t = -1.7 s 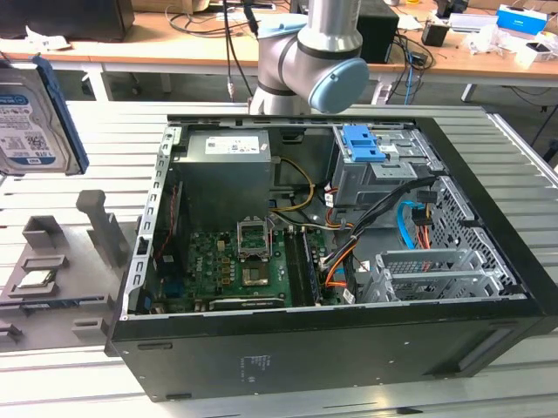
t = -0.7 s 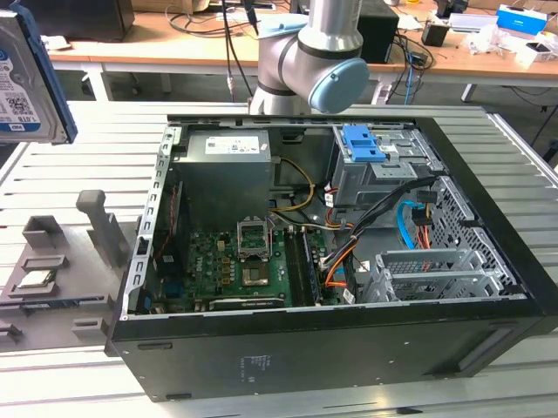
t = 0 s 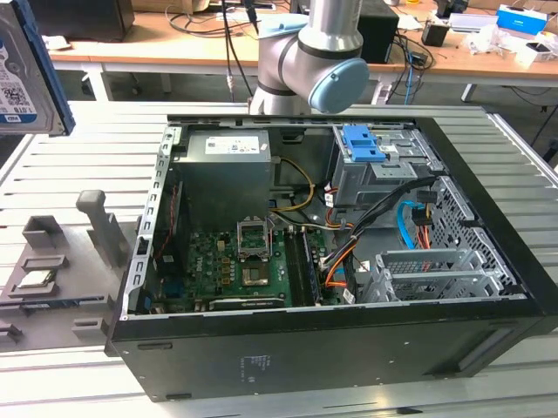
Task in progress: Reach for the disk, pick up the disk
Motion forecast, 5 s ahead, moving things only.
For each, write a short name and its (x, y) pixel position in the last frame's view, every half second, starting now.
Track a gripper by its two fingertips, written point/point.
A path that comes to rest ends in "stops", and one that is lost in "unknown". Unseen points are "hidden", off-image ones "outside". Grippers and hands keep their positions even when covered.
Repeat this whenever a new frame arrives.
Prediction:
hard disk in blue caddy: (1, 71) (0, 63) (0, 56) (0, 49) (0, 43) (0, 43) (3, 43) (16, 43) (31, 43) (47, 43) (64, 43)

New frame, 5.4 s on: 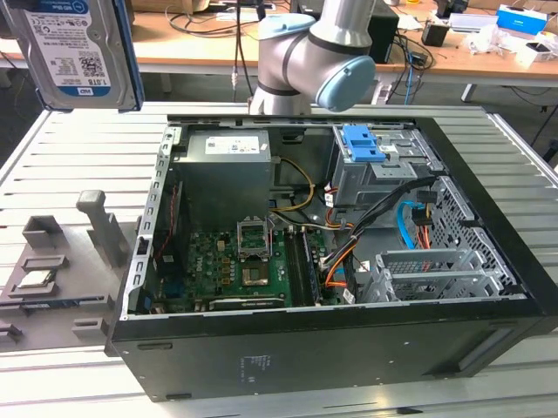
hard disk in blue caddy: (77, 43) (95, 43) (114, 43) (133, 43) (146, 43) (165, 43) (187, 43) (205, 43) (220, 43) (238, 44) (252, 44)
black two-finger gripper: (24, 10)/(32, 2) (47, 10)/(54, 2) (69, 10)/(75, 2) (92, 11)/(98, 3) (107, 11)/(112, 3) (129, 12)/(133, 3) (155, 12)/(159, 3) (174, 12)/(177, 4) (191, 14)/(193, 4) (210, 14)/(212, 5) (226, 15)/(227, 5)

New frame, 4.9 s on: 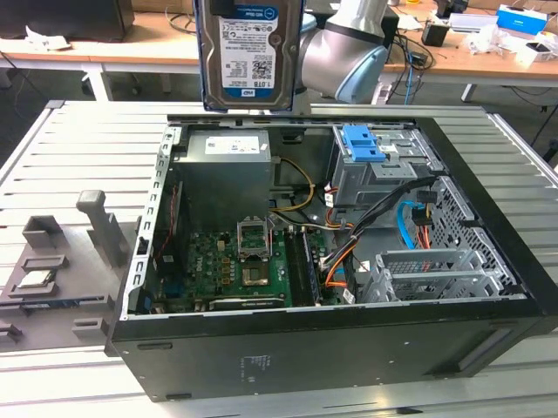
hard disk in blue caddy: (248, 44) (267, 44) (286, 44) (306, 44) (326, 44) (345, 44) (362, 44) (376, 44) (385, 44) (391, 44) (392, 46)
black two-finger gripper: (222, 15)/(223, 5) (242, 16)/(242, 6) (263, 17)/(263, 7) (286, 17)/(285, 8) (308, 18)/(306, 9) (329, 19)/(326, 10) (347, 20)/(344, 11) (362, 21)/(358, 11) (371, 21)/(368, 12) (377, 22)/(373, 12) (379, 24)/(376, 14)

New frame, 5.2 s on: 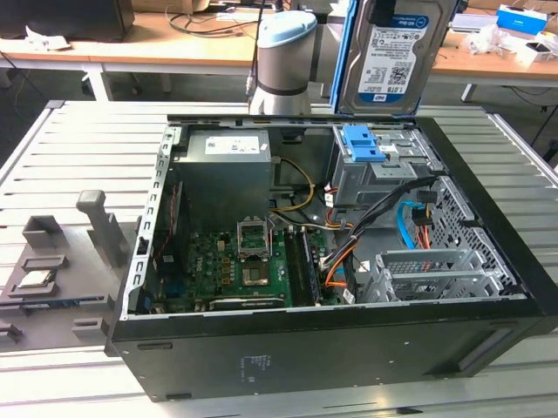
hard disk in blue caddy: (393, 47) (398, 53) (402, 58) (405, 62) (409, 65) (412, 70) (417, 75) (420, 78) (424, 83) (428, 87) (431, 91)
black two-finger gripper: (380, 24)/(377, 15) (385, 30)/(381, 20) (389, 36)/(385, 25) (392, 40)/(387, 29) (395, 44)/(390, 33) (399, 48)/(394, 37) (403, 54)/(399, 43) (407, 58)/(402, 47) (411, 63)/(405, 51) (414, 67)/(409, 56) (418, 72)/(412, 60)

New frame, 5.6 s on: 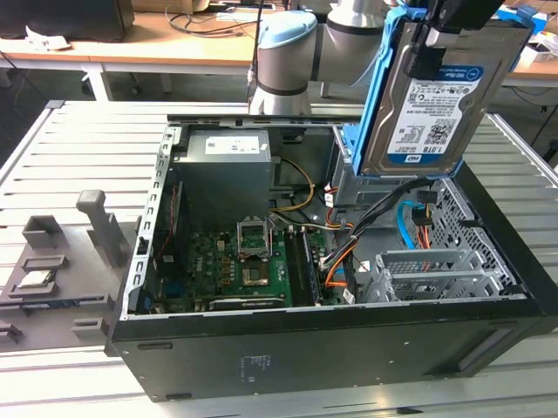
hard disk in blue caddy: (436, 97) (440, 102) (446, 108) (453, 116) (460, 124) (474, 129) (499, 129) (515, 131) (520, 132) (523, 134) (525, 134)
black two-finger gripper: (422, 77)/(416, 65) (427, 84)/(421, 72) (432, 91)/(426, 77) (440, 100)/(433, 87) (447, 110)/(440, 95) (463, 115)/(456, 100) (492, 116)/(484, 101) (511, 118)/(501, 103) (515, 119)/(505, 105) (517, 121)/(508, 106) (520, 123)/(510, 108)

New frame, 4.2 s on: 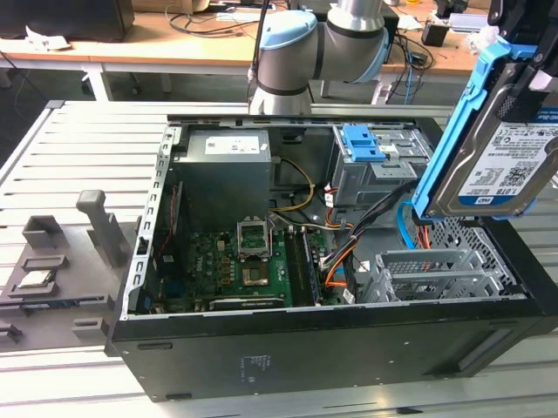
hard disk in blue caddy: (521, 133) (523, 134) (525, 135) (527, 136) (529, 138) (526, 144) (518, 153) (511, 161) (503, 170) (497, 177) (491, 184)
black two-finger gripper: (516, 120)/(507, 105) (518, 121)/(508, 107) (520, 123)/(511, 109) (522, 125)/(512, 110) (523, 127)/(514, 112) (520, 134)/(511, 119) (513, 143)/(504, 128) (506, 152)/(498, 137) (499, 161)/(491, 147) (493, 169)/(485, 155) (487, 177)/(480, 163)

